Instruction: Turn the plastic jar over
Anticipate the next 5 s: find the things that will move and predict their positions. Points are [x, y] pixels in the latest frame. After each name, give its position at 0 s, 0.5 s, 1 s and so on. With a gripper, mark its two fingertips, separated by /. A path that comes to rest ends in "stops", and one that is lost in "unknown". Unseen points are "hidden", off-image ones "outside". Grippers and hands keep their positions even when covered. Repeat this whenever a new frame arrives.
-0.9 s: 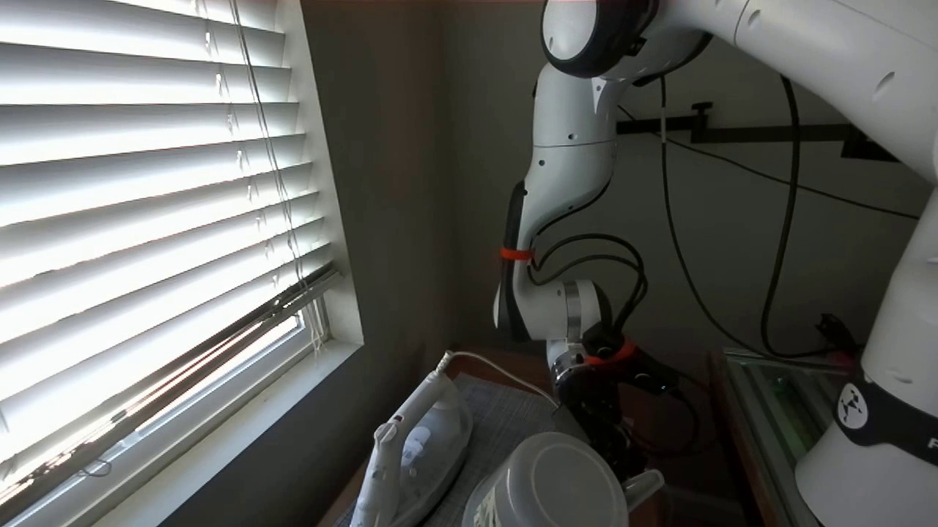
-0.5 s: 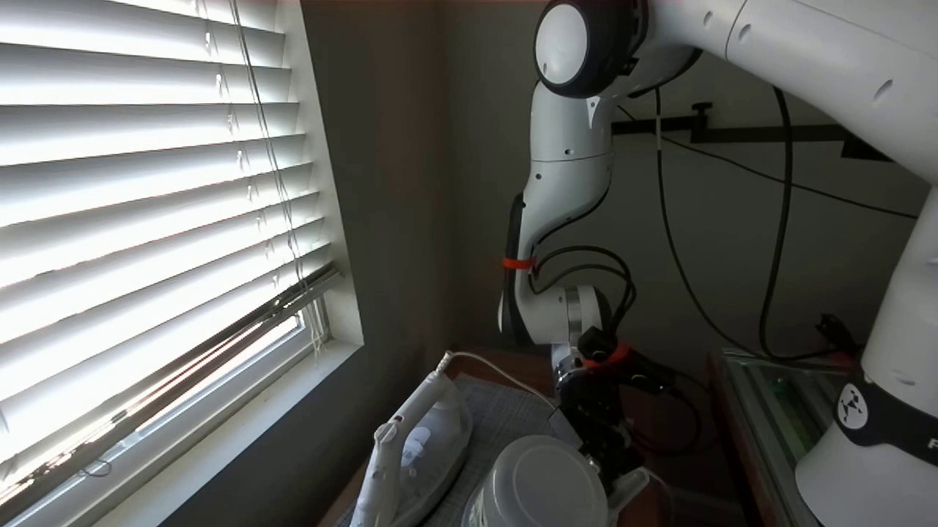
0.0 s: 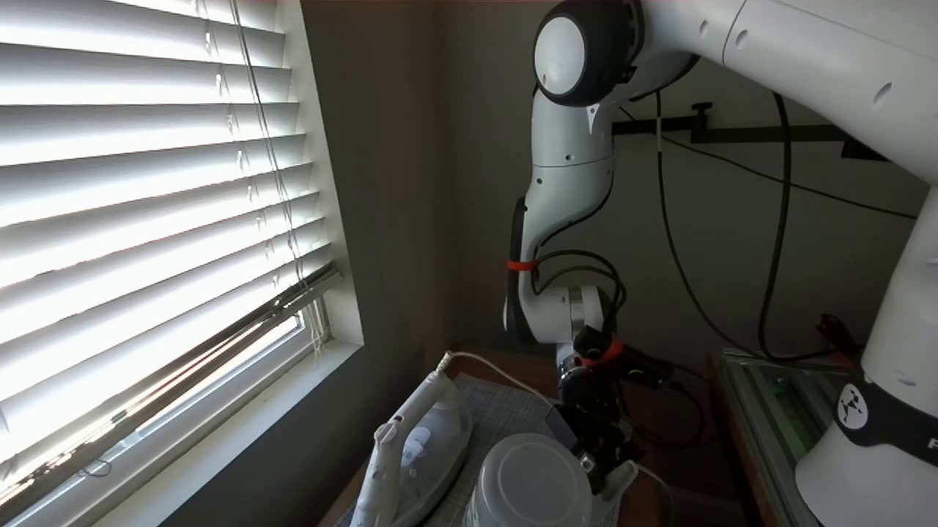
clear plastic jar: [536, 506] [531, 504] [520, 501] [494, 517] stops
gripper: [615, 493]/[608, 490] [611, 489]/[603, 486] [604, 484]/[595, 481] [605, 485]/[577, 477] [622, 485]/[556, 465] [612, 451]/[541, 426] [600, 417]/[530, 388] [598, 422]/[532, 395] [587, 409]/[526, 390] [580, 398]/[524, 387] [541, 375]/[498, 375]

